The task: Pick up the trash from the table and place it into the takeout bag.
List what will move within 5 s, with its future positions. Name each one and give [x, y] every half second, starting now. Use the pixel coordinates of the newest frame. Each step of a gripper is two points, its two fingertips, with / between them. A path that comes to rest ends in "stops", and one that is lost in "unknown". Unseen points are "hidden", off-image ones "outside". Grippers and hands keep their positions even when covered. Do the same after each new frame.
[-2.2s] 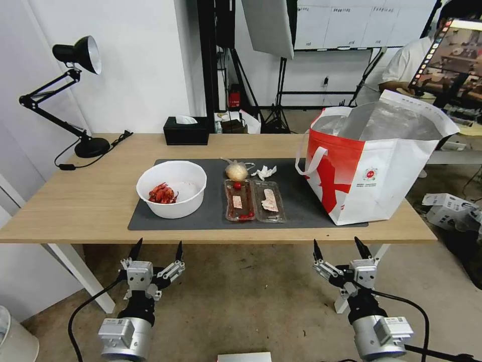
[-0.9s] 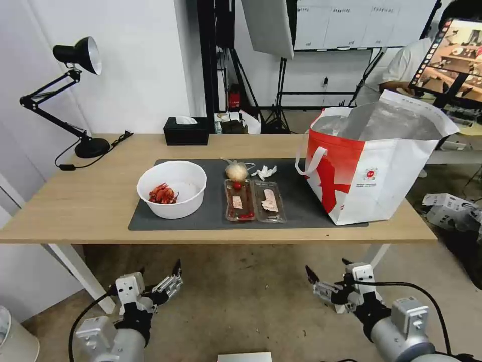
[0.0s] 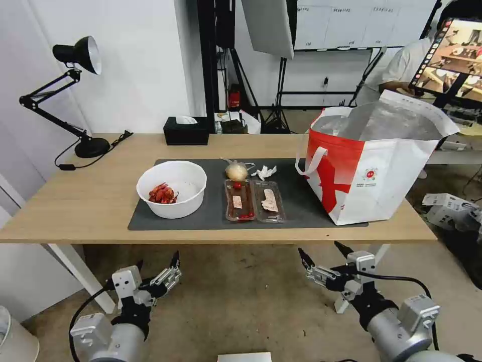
clear plastic clamshell container: [255, 201] [255, 201] [255, 201] [255, 201] [255, 201] [255, 201] [255, 201] [254, 200] [249, 197] [242, 192] [235, 196]
robot's left gripper: [141, 262]/[177, 252] [143, 261]/[179, 251] [146, 247]/[181, 240] [145, 245]/[180, 239] [140, 249]/[175, 243] stops
robot's right gripper: [337, 243]/[301, 250] [337, 244]/[301, 250] [338, 237]/[311, 227] [291, 228]/[282, 205] [269, 227]/[256, 203] [266, 227]/[252, 203] [266, 225]/[252, 200] [267, 222]/[254, 198] [268, 213]/[254, 190] [261, 196]/[239, 183] [249, 208]/[228, 193]

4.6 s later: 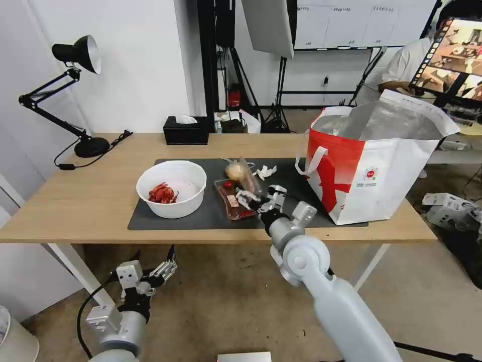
robot's left gripper: [138, 253]/[173, 246] [138, 253]/[173, 246] [140, 240]/[174, 233] [153, 231]/[182, 223] [179, 223]/[202, 213] [191, 214]/[209, 202] [205, 212]/[222, 198] [212, 212]/[232, 199] [217, 210]/[237, 196] [219, 211]/[239, 196] [226, 207]/[238, 198]
robot's right gripper: [256, 198]/[232, 188] [249, 206]/[230, 189] [241, 157]/[220, 158] [231, 172]/[225, 176] [231, 180]/[231, 180] stops

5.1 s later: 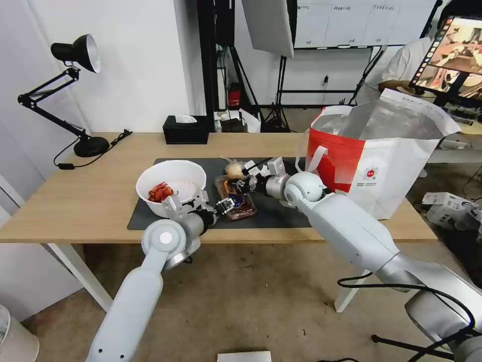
clear plastic clamshell container: [236, 197] [235, 181] [234, 166] [242, 147] [290, 114] [338, 82] [360, 91] hidden hidden hidden hidden
robot's left gripper: [227, 206]/[238, 199] [233, 205]/[233, 205] [234, 197]/[234, 197] [227, 151]/[227, 151] [269, 82]/[269, 82] [335, 77]/[335, 78] [346, 106]/[346, 106] [344, 106]/[361, 112] [296, 99]/[334, 107] [215, 138]/[250, 148] [149, 222]/[187, 227]
robot's right gripper: [229, 181]/[229, 181] [229, 181]/[229, 181] [258, 153]/[254, 155] [309, 195]/[289, 203] [343, 235]/[309, 244] [341, 245]/[306, 253] [340, 246]/[306, 254] [339, 243]/[305, 252] [342, 240]/[307, 248] [343, 236]/[307, 244] [352, 237]/[315, 242]

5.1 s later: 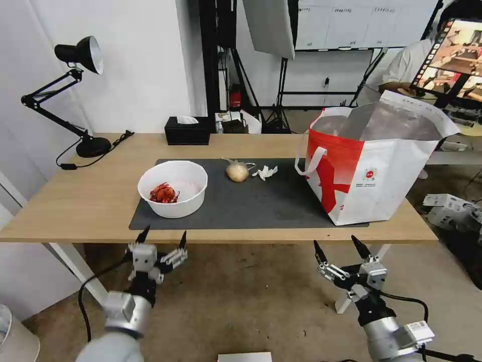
robot's left gripper: [148, 227]/[186, 231] [151, 231]/[189, 235] [154, 234]/[191, 238] [160, 232]/[196, 237] [157, 232]/[193, 236] [150, 233]/[187, 236] stops
robot's right gripper: [353, 237]/[316, 242] [344, 244]/[309, 252] [342, 246]/[307, 253] [331, 234]/[297, 244] [297, 188]/[269, 200] [275, 162]/[248, 170] [277, 158]/[251, 163] [279, 161]/[254, 163] [279, 166]/[255, 168] [275, 170]/[259, 171] [269, 167]/[267, 167]

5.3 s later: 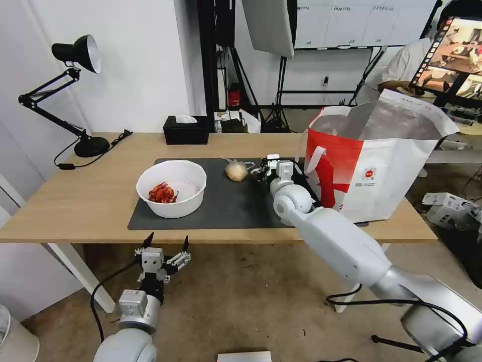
crumpled white tissue: [261, 169] [271, 140] [345, 99] [370, 107] hidden hidden hidden hidden hidden hidden hidden
robot's left gripper: [152, 235]/[188, 237] [152, 237]/[188, 238] [154, 237]/[190, 238] [155, 236]/[191, 237] [156, 234]/[192, 236] [146, 240]/[184, 240] [144, 248]/[182, 247] [147, 252]/[184, 253] [147, 253]/[184, 253] [146, 253]/[184, 253] [156, 245]/[193, 247]
robot's right gripper: [261, 163]/[261, 163] [273, 130]/[272, 130] [360, 72]/[360, 72] [379, 107]/[368, 107] [374, 93]/[344, 91] [319, 142]/[287, 149] [324, 229]/[292, 236] [328, 245]/[295, 251] [326, 247]/[294, 253] [324, 247]/[292, 253] [304, 190]/[275, 199]

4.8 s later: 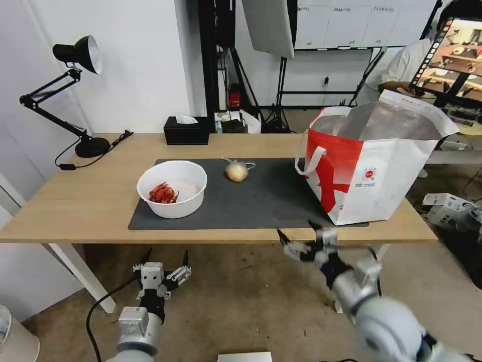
pale yellow onion: [237, 171] [237, 171] [237, 171] [237, 171] [237, 171] [239, 170] [249, 158] [303, 128] [357, 97] [359, 115] hidden
robot's right gripper: [309, 221]/[278, 229] [286, 173]/[259, 181] [267, 155]/[240, 161] [250, 159]/[226, 167] [247, 167]/[224, 176] [247, 169]/[234, 173] [250, 159]/[247, 160] [293, 107]/[290, 108] [358, 102]/[356, 102] [373, 114]/[350, 115] [378, 119]/[339, 122]

